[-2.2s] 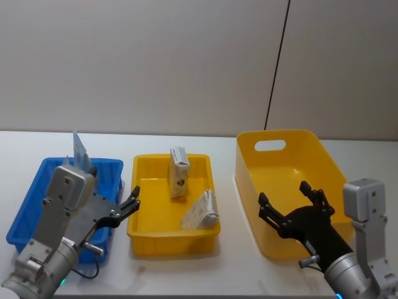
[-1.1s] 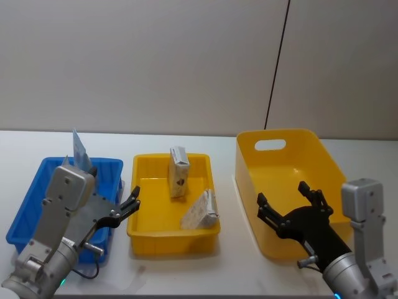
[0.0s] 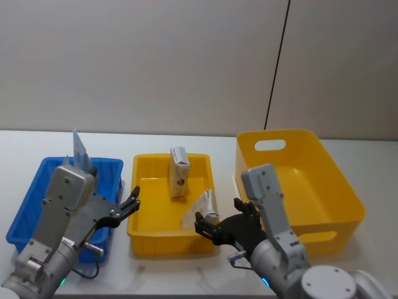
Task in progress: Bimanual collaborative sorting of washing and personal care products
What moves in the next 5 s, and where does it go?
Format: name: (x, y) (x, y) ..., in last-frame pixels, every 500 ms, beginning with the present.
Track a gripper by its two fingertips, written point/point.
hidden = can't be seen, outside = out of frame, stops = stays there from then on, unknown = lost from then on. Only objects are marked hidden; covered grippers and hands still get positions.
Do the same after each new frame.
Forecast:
white tissue pack: (201, 212) (201, 212) (201, 212) (199, 212) (195, 210) (190, 209) (186, 209) (183, 202) (182, 178) (206, 157) (248, 152)
shallow yellow tray: (173, 204) (173, 204) (173, 204) (173, 204) (169, 202) (165, 201) stops
robot's right gripper: (198, 215)/(235, 201) (191, 215)/(227, 204) (184, 214)/(220, 204) (179, 213)/(214, 204) (175, 212)/(209, 203) (180, 210)/(201, 205) (186, 209)/(198, 205) (189, 197)/(192, 196) (186, 168)/(188, 167) (206, 142)/(208, 141) (252, 136)/(254, 135)

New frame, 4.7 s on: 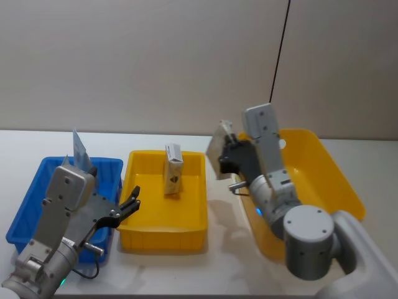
white tissue pack: (223, 150) (266, 153) (283, 203) (298, 208) stops
robot's left gripper: (96, 170)/(136, 190) (96, 170)/(136, 190) (96, 170)/(136, 190) (96, 170)/(136, 190) (78, 167)/(120, 185) (54, 172)/(97, 186) (44, 175)/(86, 186) (41, 177)/(81, 187) (43, 182)/(81, 191) (51, 186)/(75, 191) (56, 187)/(68, 190)
robot's right gripper: (224, 137)/(226, 137) (267, 139)/(269, 138) (272, 153)/(287, 147) (259, 157)/(292, 144) (249, 153)/(287, 137) (247, 151)/(285, 136) stops

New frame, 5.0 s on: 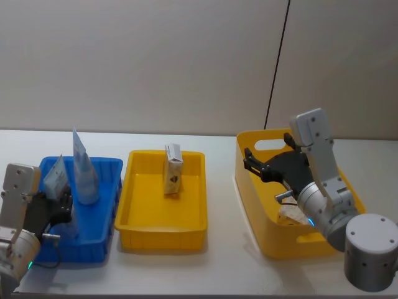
light blue and white tube: (62, 199) (64, 189) (78, 167) (112, 155) (146, 147) (159, 146) (168, 145) (169, 145) (170, 144) (170, 153) (169, 162)
robot's left gripper: (56, 187)/(68, 190) (60, 175)/(70, 177) (76, 153)/(86, 157) (109, 141)/(119, 146) (147, 133)/(156, 139) (164, 131)/(173, 136) (168, 130)/(177, 135) stops
robot's right gripper: (246, 150)/(284, 135) (246, 150)/(284, 135) (246, 150)/(284, 135) (246, 150)/(284, 135) (246, 150)/(284, 135) (236, 158)/(273, 140) (212, 174)/(245, 151) (185, 192)/(214, 164) (169, 195)/(196, 167) (155, 192)/(182, 165) (149, 187)/(173, 164)

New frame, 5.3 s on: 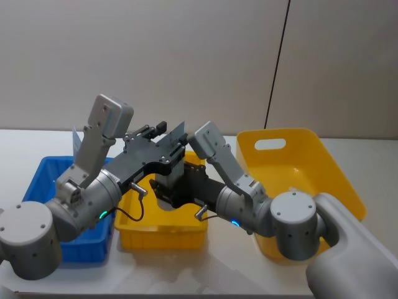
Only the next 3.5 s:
light blue and white tube: (169, 168) (170, 162) (186, 149) (221, 140) (260, 140) (293, 145) (293, 161) (275, 155)
robot's left gripper: (167, 126)/(185, 137) (159, 122)/(193, 142) stops
robot's right gripper: (150, 182)/(167, 165) (156, 172)/(164, 165) (176, 157)/(182, 152) (212, 146)/(218, 143) (253, 142)/(260, 140) (291, 148)/(299, 146) (289, 154)/(315, 148) (283, 157)/(317, 147)

